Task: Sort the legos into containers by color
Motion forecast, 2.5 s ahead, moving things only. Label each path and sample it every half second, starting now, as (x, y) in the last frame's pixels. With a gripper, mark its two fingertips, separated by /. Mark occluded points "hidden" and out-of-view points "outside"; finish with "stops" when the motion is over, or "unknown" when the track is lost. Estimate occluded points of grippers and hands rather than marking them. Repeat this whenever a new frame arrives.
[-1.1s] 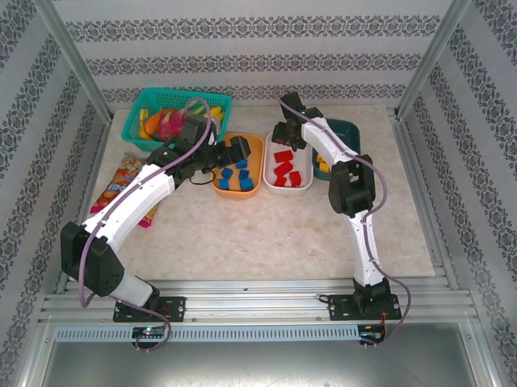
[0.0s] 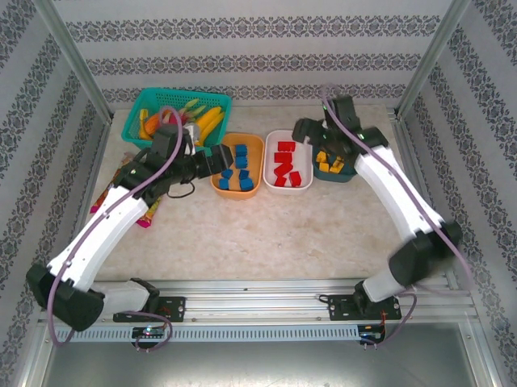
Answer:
robot's left gripper: (203, 165)/(229, 157) (176, 202)/(205, 197) (139, 206)/(171, 205) (145, 196)/(173, 193) (148, 192)/(175, 189) (147, 185)/(174, 182)
robot's right gripper: (299, 133)/(327, 142) (330, 211)/(359, 220) (344, 202)/(375, 208) (343, 186)/(371, 190) (341, 183)/(369, 187) (341, 175)/(369, 178)

